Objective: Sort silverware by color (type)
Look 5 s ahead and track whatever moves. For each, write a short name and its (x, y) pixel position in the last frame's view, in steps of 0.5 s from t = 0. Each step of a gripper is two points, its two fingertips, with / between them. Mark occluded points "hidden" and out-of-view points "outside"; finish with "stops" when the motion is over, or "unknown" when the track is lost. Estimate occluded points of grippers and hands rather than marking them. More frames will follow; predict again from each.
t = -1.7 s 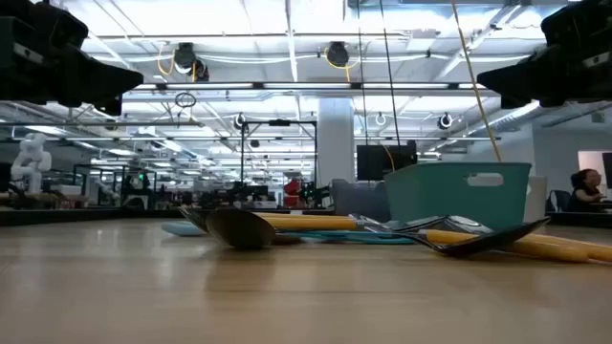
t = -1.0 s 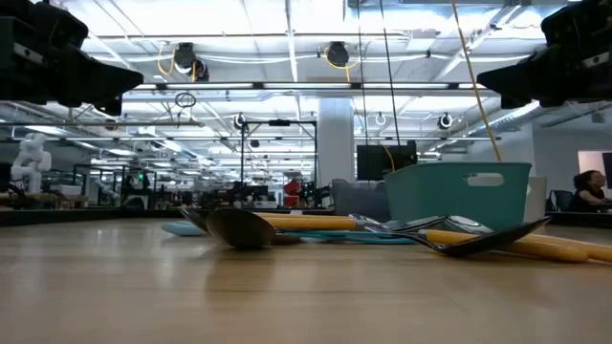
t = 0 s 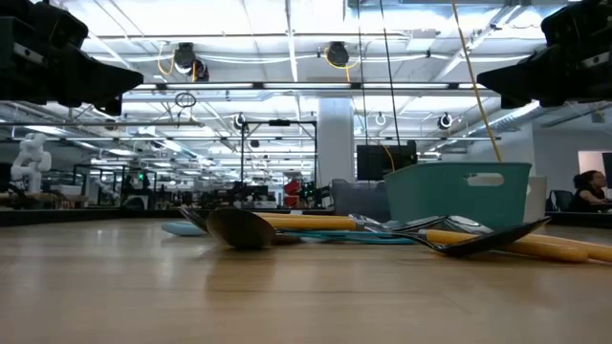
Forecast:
robot's left gripper: (142, 81)/(142, 81) (142, 81)/(142, 81) (142, 82)/(142, 81) (142, 82)/(142, 81) (142, 82)/(142, 81) (142, 82)/(142, 81) (142, 81)/(142, 81) (142, 82)/(142, 81) (142, 81)/(142, 81) (144, 68)/(144, 68) (149, 8)/(149, 8)
robot's right gripper: (480, 85)/(480, 86) (480, 85)/(480, 86) (480, 83)/(480, 84) (480, 82)/(480, 82) (480, 73)/(479, 73) (482, 32)/(481, 32) outside outside outside outside outside

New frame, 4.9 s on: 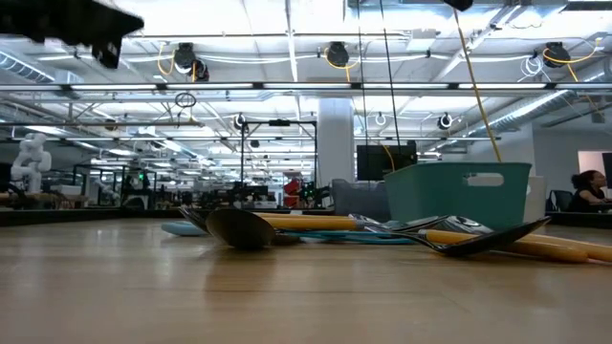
wooden-handled spoon: (538, 241) (538, 241) (538, 241) (538, 241) (538, 241) (538, 241) (538, 241) (538, 237) (534, 203) (514, 90) (491, 21)
robot's left gripper: (146, 24)/(146, 24) outside outside outside (235, 20)/(235, 20) outside outside outside outside outside (252, 24)/(252, 24)
robot's right gripper: outside (473, 1)/(473, 1) (482, 25)/(482, 25) (505, 85)/(508, 87) (500, 146)/(517, 152) (515, 206)/(539, 209) (511, 245)/(535, 246) (518, 246)/(526, 246) (528, 209)/(535, 210) (486, 75)/(492, 79) (453, 23)/(456, 28)

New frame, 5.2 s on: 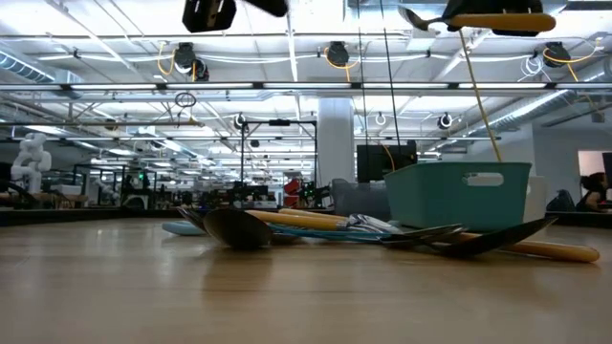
wooden-handled spoon: (479, 20) (460, 28) (442, 44) (424, 47) (411, 41) (405, 42) (409, 52) (412, 56) (411, 41) (417, 53) (429, 88)
robot's left gripper: (281, 13)/(281, 13) (301, 12)/(301, 12) (303, 26)/(303, 26) (296, 57)/(296, 57) (295, 60)/(295, 60) (274, 74)/(274, 74) (275, 75)/(275, 75) (279, 88)/(279, 88) stops
robot's right gripper: (447, 21)/(449, 26) (438, 21)/(439, 26) (425, 41)/(426, 44) (415, 46)/(417, 49) (402, 37)/(404, 41) (398, 35)/(401, 38) (405, 51)/(407, 53) (412, 61)/(414, 62) (405, 38)/(407, 39) (409, 43)/(412, 44) (425, 91)/(427, 92)

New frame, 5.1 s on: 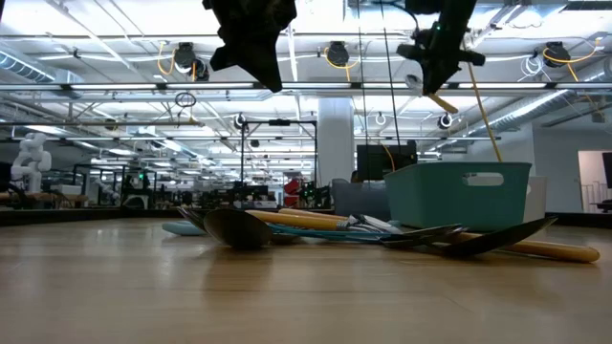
wooden-handled spoon: (431, 95) (415, 112) (395, 130) (380, 156) (372, 178) (368, 186) hidden hidden hidden hidden hidden
robot's right gripper: (427, 97)/(430, 97) (423, 115)/(425, 115) (391, 132)/(392, 132) (377, 165)/(378, 165) (377, 178)/(377, 178) (375, 192)/(374, 192) (377, 195)/(376, 195) (377, 195)/(376, 195) (380, 196)/(380, 195) (375, 186)/(374, 186) (363, 194)/(362, 194)

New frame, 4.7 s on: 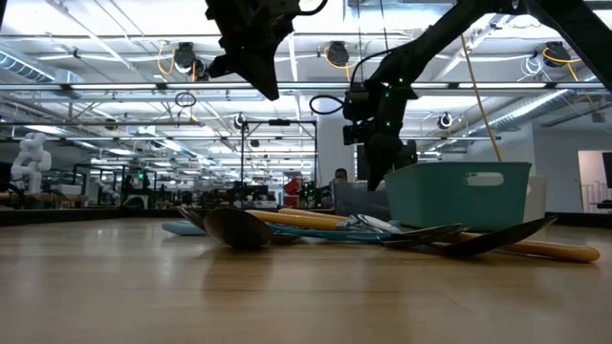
gray plastic bin: (371, 199) (371, 199) (371, 199) (372, 198) (373, 197) (375, 196) (380, 196) (385, 196) (388, 197) stops
robot's right gripper: (371, 191)/(370, 191) (366, 195)/(364, 195) (374, 206)/(372, 206) (378, 215)/(377, 215) (379, 216)/(378, 216) (380, 204)/(380, 204) (387, 204)/(387, 204) (392, 195)/(392, 195) (413, 198)/(413, 197) (402, 198)/(402, 197) (405, 204)/(406, 203)

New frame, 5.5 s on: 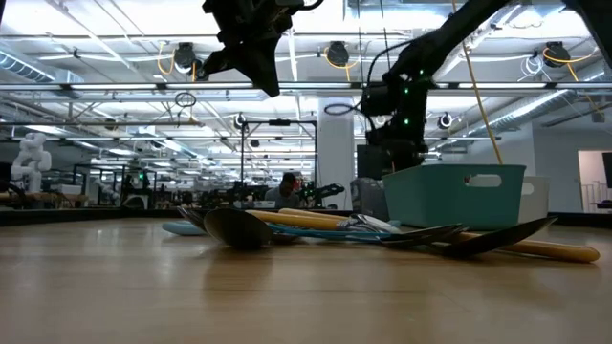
robot's left gripper: (277, 96)/(277, 96) (275, 95)/(275, 95) (273, 95)/(273, 95) (273, 96)/(273, 95) (273, 96)/(273, 96) (272, 90)/(272, 90) (271, 87)/(271, 87) (268, 86)/(275, 80) (273, 64)/(274, 51) (323, 101)/(323, 86) (329, 109)/(330, 95)
robot's right gripper: (402, 188)/(406, 187) (375, 141)/(384, 145) (378, 169)/(383, 170) (366, 190)/(367, 190) (360, 186)/(361, 187) (379, 129)/(379, 129) (405, 57)/(405, 57) (425, 41)/(425, 41) (433, 33)/(433, 34) (465, 43)/(465, 43) (480, 43)/(480, 44)

